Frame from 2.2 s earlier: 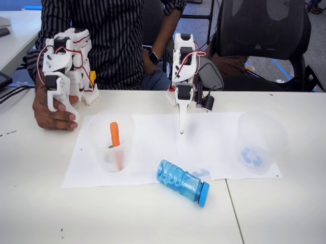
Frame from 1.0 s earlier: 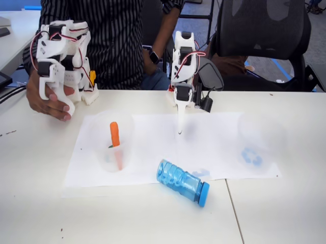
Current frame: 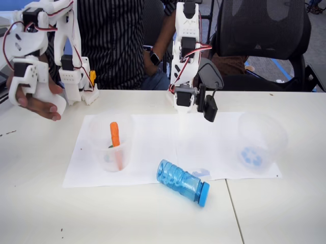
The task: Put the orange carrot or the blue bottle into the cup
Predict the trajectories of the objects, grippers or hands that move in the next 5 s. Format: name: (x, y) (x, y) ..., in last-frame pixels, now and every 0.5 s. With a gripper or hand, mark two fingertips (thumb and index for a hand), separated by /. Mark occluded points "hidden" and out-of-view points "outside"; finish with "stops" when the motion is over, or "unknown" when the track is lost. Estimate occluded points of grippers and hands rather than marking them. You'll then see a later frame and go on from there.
robot gripper: (181, 139)/(181, 134) (171, 147)/(175, 139) (162, 156)/(170, 144) (157, 162)/(167, 148) (159, 166)/(169, 150) (161, 170)/(171, 152) (161, 178)/(170, 158) (161, 186)/(170, 163) (160, 189)/(169, 166) stops
hand on the left: (62, 90)/(27, 103) (53, 93)/(17, 106) (43, 96)/(8, 108) (38, 98)/(2, 110) (38, 101)/(2, 112) (38, 104)/(2, 116) (39, 112)/(3, 126) (40, 120)/(5, 136) stops

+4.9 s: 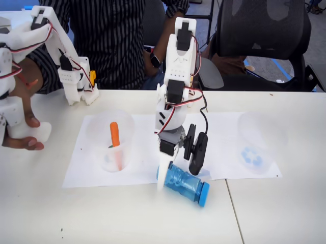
blue plastic bottle: (183, 182) (183, 180) (183, 177) (183, 174) (202, 146) (229, 116) (250, 100) (256, 99) (258, 102) (256, 112) (256, 114)
robot gripper: (159, 190)/(169, 167) (161, 186)/(169, 165) (162, 182)/(170, 164) (163, 178)/(170, 163) (181, 154)/(185, 140) (209, 124)/(206, 116) (235, 111)/(226, 105) (243, 112)/(233, 105) (248, 115)/(235, 108) (246, 126)/(234, 115) (246, 127)/(234, 116)
hand on the left: (39, 125)/(4, 141) (38, 113)/(3, 127) (36, 100)/(2, 113) (35, 88)/(2, 99) (51, 53)/(18, 58) (73, 35)/(51, 36) (95, 36)/(84, 41) (101, 43)/(93, 52) (106, 53)/(102, 67) (109, 60)/(108, 76) (111, 61)/(111, 77)

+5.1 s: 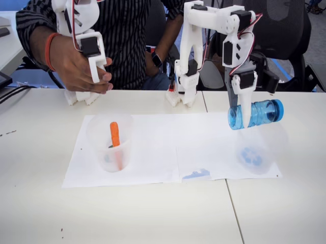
blue plastic bottle: (256, 114) (257, 117) (257, 136) (258, 139) stops
robot gripper: (246, 128)/(234, 116) (250, 126)/(237, 117) (252, 127)/(237, 117) (255, 125)/(237, 116) (252, 107)/(233, 105) (225, 71)/(211, 83) (193, 77)/(188, 87) (182, 104)/(179, 116) (186, 128)/(183, 132) (185, 129)/(183, 132) (184, 131)/(183, 132)
hand on the left: (112, 61)/(111, 77) (111, 60)/(110, 75) (111, 60)/(108, 72) (108, 56)/(103, 64) (93, 39)/(81, 29) (74, 33)/(56, 8) (68, 53)/(46, 29) (74, 85)/(55, 73) (81, 99)/(64, 100) (81, 98)/(65, 103) (81, 97)/(66, 104)

